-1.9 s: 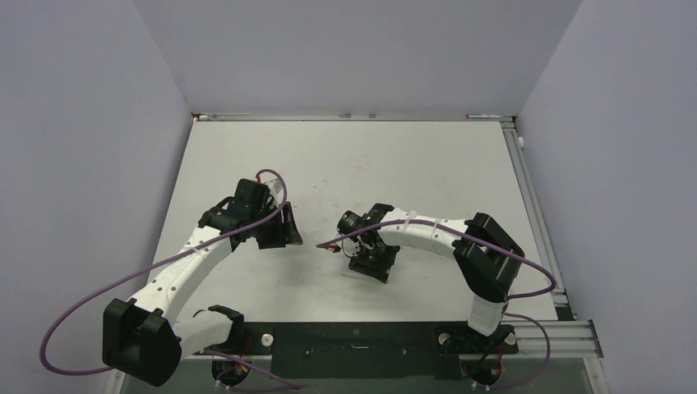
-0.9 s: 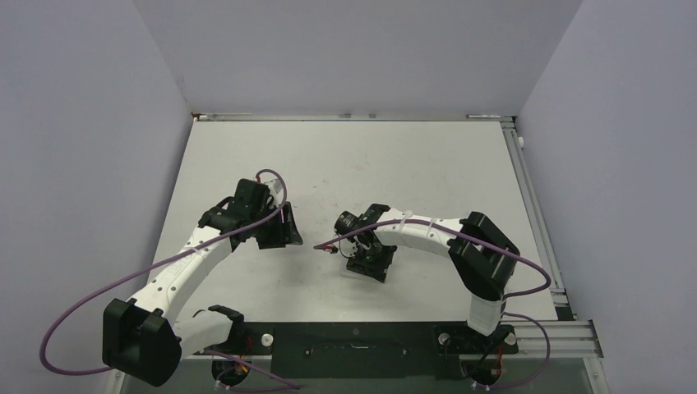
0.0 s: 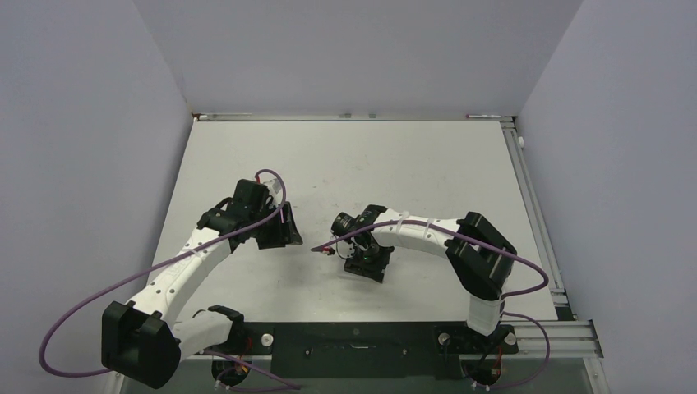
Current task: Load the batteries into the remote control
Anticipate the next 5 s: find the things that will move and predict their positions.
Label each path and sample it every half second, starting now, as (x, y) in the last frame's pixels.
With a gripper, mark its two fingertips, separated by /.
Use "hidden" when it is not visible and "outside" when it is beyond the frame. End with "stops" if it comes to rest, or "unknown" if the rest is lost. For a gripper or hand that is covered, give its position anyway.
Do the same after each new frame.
robot's left gripper: (286, 243)/(301, 241) (285, 243)/(301, 241) (286, 244)/(302, 241) (306, 256)/(322, 254) (321, 261)/(335, 258) (326, 264)/(339, 262) (331, 268)/(340, 266) (336, 269)/(340, 268) (338, 269)/(341, 269) (331, 268)/(339, 268) (305, 254)/(320, 250)
robot's right gripper: (380, 280)/(385, 265) (377, 279)/(383, 261) (373, 270)/(382, 252) (378, 264)/(394, 255) (379, 265)/(390, 264) (381, 269)/(390, 269) (382, 273)/(390, 274) (380, 272)/(385, 273) (380, 271)/(385, 272) (376, 264)/(391, 263) (362, 275)/(384, 259)

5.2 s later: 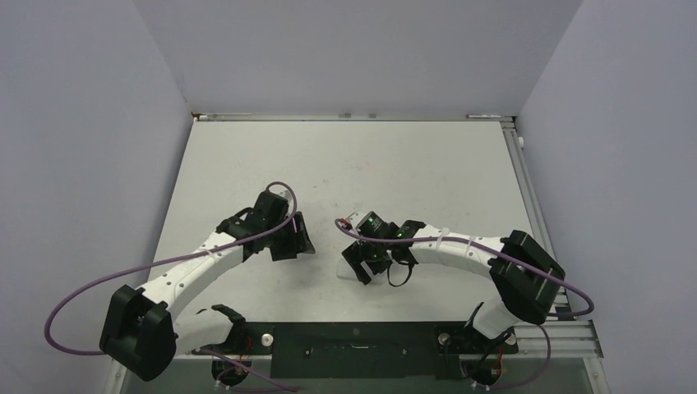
white remote control: (360, 271) (361, 271) (363, 270) (359, 259) (353, 248) (344, 241) (335, 234) (333, 231) (337, 234) (342, 243) (348, 258)
robot's left gripper: (297, 255)/(313, 250) (297, 260)/(313, 255) (298, 267)/(313, 261) (303, 269)/(318, 263) (321, 259)/(332, 249) (335, 235)/(339, 225) (336, 226)/(335, 219) (335, 224)/(333, 220) (335, 226)/(337, 222) (338, 237)/(349, 231) (341, 253)/(356, 249)
robot's right gripper: (360, 278)/(379, 261) (358, 282)/(377, 264) (361, 285)/(375, 272) (360, 286)/(375, 275) (353, 265)/(366, 260) (337, 259)/(345, 255) (337, 250)/(341, 249) (339, 246)/(340, 246) (341, 243)/(351, 240) (370, 234)/(394, 229) (389, 237)/(415, 233)

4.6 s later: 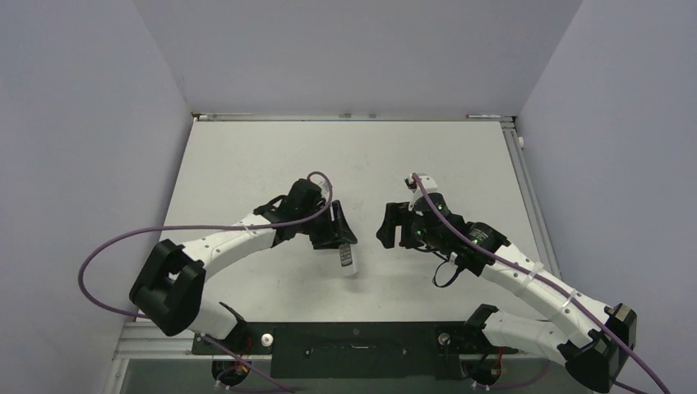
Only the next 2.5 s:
robot's left gripper: (341, 245)/(355, 240) (343, 253)/(359, 249) (345, 252)/(361, 249) (335, 248)/(366, 243) (323, 214)/(354, 212) (274, 202)/(305, 203)
robot's right gripper: (378, 234)/(403, 230) (392, 240)/(418, 237) (395, 243)/(422, 239) (396, 235)/(423, 231) (411, 213)/(441, 210) (427, 210)/(458, 205)

